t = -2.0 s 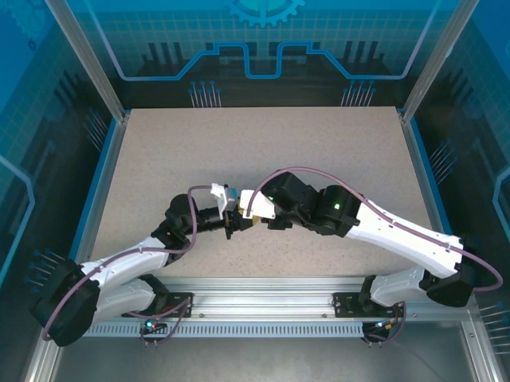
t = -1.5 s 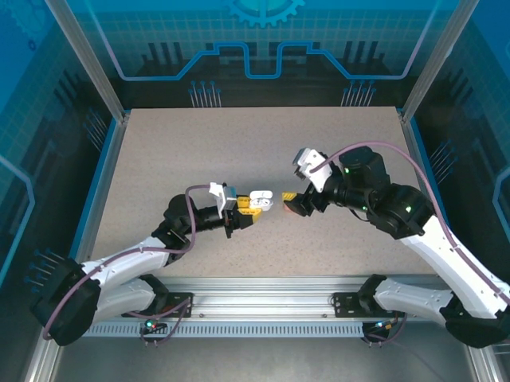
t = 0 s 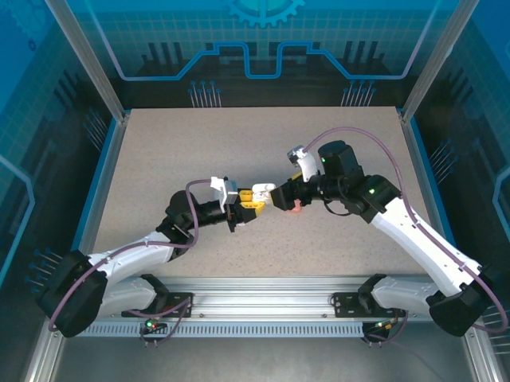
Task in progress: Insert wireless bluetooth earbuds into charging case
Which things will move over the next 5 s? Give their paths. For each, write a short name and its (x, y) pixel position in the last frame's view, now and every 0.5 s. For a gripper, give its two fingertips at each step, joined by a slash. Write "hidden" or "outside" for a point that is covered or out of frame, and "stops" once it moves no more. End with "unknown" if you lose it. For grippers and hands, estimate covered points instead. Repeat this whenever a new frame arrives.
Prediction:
white charging case: (264, 193) (264, 193) (264, 193) (264, 193) (263, 193) (263, 194) (262, 197) (262, 198) (262, 199) (265, 203) (274, 213)
robot's left gripper: (263, 196)/(265, 201) (263, 196)/(265, 201) (263, 196)/(265, 201) (263, 196)/(265, 201) (263, 196)/(265, 201) (263, 196)/(265, 201) (263, 195)/(264, 201) (262, 197)/(264, 203) (263, 198)/(264, 204) (261, 194)/(265, 208) (236, 183)/(250, 208)
robot's right gripper: (270, 193)/(288, 183) (276, 191)/(295, 181) (272, 192)/(287, 184) (270, 192)/(284, 186) (267, 192)/(279, 184) (262, 197)/(271, 190) (268, 198)/(276, 187) (272, 206)/(278, 188) (265, 206)/(267, 197) (268, 204)/(269, 199) (280, 211)/(283, 208)

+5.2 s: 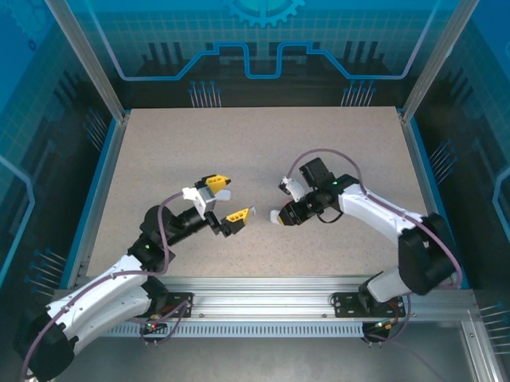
white charging case: (278, 216) (281, 227) stops
robot's left gripper: (228, 180)/(247, 206) (223, 179)/(245, 203) (212, 177)/(238, 196) (182, 177)/(212, 187) (173, 185)/(203, 192) (173, 186)/(203, 193) (173, 186)/(203, 193) (171, 187)/(200, 191) (160, 183)/(185, 179) stops
robot's right gripper: (280, 220)/(284, 218) (280, 230)/(286, 229) (277, 215)/(291, 210) (244, 197)/(260, 182) (221, 197)/(234, 179) (214, 204)/(229, 188) (208, 205)/(224, 191) (211, 206)/(228, 192) (206, 196)/(224, 183) (208, 205)/(225, 192) (215, 217)/(231, 204)

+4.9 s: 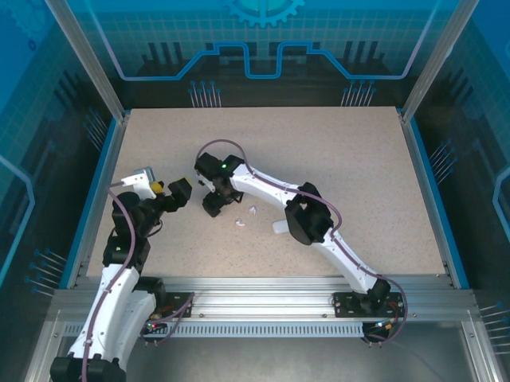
white charging case: hidden hidden (220, 198) hidden hidden hidden hidden (240, 205) (241, 203) stops
robot's left gripper: (161, 183)/(185, 179) (160, 185)/(184, 180) (158, 185)/(183, 182) (158, 186)/(183, 182) (158, 186)/(183, 182) (159, 186)/(184, 183) (169, 194)/(190, 187) (196, 199)/(208, 190) (223, 196)/(231, 189) (236, 201)/(242, 196) (240, 204)/(243, 202)
robot's right gripper: (213, 211)/(229, 198) (211, 210)/(231, 199) (206, 194)/(230, 191) (209, 199)/(230, 196) (215, 201)/(231, 198) (218, 200)/(230, 198) (225, 206)/(237, 201) (240, 215)/(249, 208) (242, 213)/(249, 203) stops

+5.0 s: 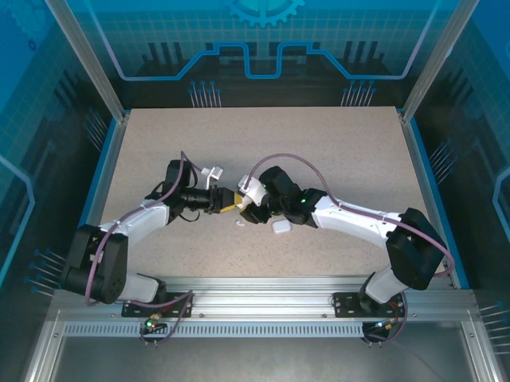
white charging case: (244, 201) (245, 200) (245, 199) (248, 197) (251, 195) (252, 196) (252, 194) (251, 192) (245, 195) (237, 200) (233, 202)
robot's left gripper: (240, 204)/(243, 202) (241, 204)/(244, 202) (244, 205)/(245, 204) (243, 195)/(245, 196) (253, 195)/(255, 200) (254, 196)/(256, 201) (254, 195)/(255, 200) (253, 195)/(255, 200) (248, 198)/(250, 204) (236, 202)/(239, 208) (233, 204)/(235, 210)
robot's right gripper: (242, 210)/(249, 200) (242, 210)/(249, 200) (240, 209)/(248, 198) (260, 198)/(278, 176) (267, 202)/(279, 179) (260, 196)/(270, 174) (257, 195)/(267, 175) (262, 184)/(274, 166) (270, 176)/(286, 163) (264, 192)/(280, 190) (245, 200)/(258, 198)

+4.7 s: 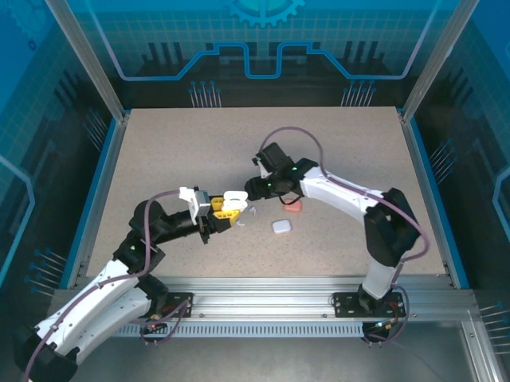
white charging case: (235, 201) (231, 202) (231, 202) (231, 202) (231, 201) (235, 197) (240, 192) (250, 189) (250, 186) stops
robot's left gripper: (235, 204)/(237, 210) (232, 204)/(234, 210) (232, 204)/(234, 210) (232, 204)/(234, 210) (231, 203)/(234, 209) (231, 203)/(234, 209) (239, 195)/(242, 200) (253, 191)/(255, 196) (253, 187)/(256, 192) stops
robot's right gripper: (250, 193)/(265, 191) (244, 205)/(255, 202) (246, 209)/(256, 206) (247, 210)/(256, 208) (248, 211)/(255, 209) (261, 204)/(267, 202) (279, 175)/(285, 173) (268, 172)/(273, 168) (257, 178)/(262, 174) (254, 179)/(260, 175) (252, 181)/(259, 176)

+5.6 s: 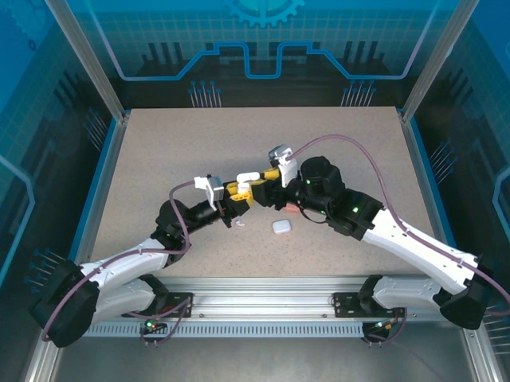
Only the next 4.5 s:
white charging case: (248, 183) (248, 183) (248, 182) (248, 182) (243, 184) (230, 189) (219, 194) stops
white earbud: (252, 186) (253, 186) (254, 185) (254, 185) (248, 187) (236, 192) (226, 195) stops
robot's left gripper: (251, 185)/(254, 189) (251, 184)/(254, 189) (250, 183)/(253, 188) (251, 183)/(254, 188) (251, 183)/(254, 188) (232, 187)/(235, 193) (221, 196)/(225, 202) stops
robot's right gripper: (250, 184)/(261, 176) (251, 182)/(265, 173) (266, 176)/(280, 170) (258, 178)/(271, 173) (260, 181)/(273, 176) (265, 185)/(278, 181) (242, 217)/(254, 214) (233, 225)/(245, 221) (232, 232)/(244, 228) (230, 237)/(242, 232)

